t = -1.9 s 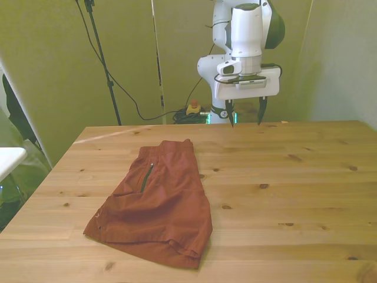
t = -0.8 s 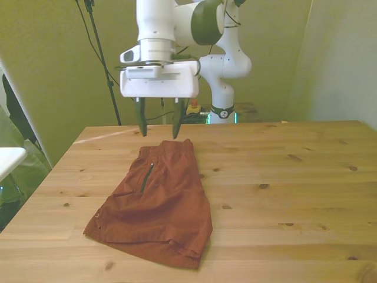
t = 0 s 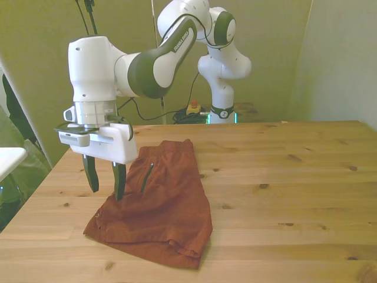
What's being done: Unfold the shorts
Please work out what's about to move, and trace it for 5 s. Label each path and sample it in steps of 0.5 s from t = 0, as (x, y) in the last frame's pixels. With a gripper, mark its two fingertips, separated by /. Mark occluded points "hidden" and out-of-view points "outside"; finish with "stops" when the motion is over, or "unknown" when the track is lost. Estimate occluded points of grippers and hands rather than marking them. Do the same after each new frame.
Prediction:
rust-red shorts: (158, 209) (158, 209) (158, 209) (158, 209) (159, 209) (167, 209) (195, 214) (207, 212) (210, 214) (213, 215) (213, 215)
gripper: (98, 191)/(119, 199) (108, 209)/(130, 218) (116, 213)/(129, 218) (120, 213)/(125, 215) (141, 198)/(141, 198) (229, 194)/(229, 194) (279, 199)/(279, 199) (296, 191)/(296, 191) (305, 198)/(305, 198) (306, 179)/(315, 180) (231, 140)/(253, 143)

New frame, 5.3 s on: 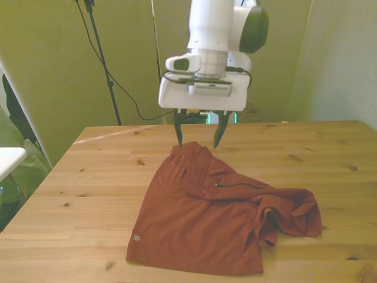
rust-red shorts: (213, 215) (213, 215) (213, 215) (213, 215) (213, 215) (215, 212) (217, 209) (221, 203) (229, 194) (236, 187) (237, 186)
gripper: (180, 147)/(211, 147) (173, 182)/(202, 178) (180, 191)/(208, 187) (184, 193)/(207, 189) (189, 192)/(201, 189) (197, 186)/(199, 186) (226, 163)/(226, 163) (254, 138)/(254, 138) (262, 137)/(262, 137) (265, 138)/(265, 138) (269, 133)/(276, 132)

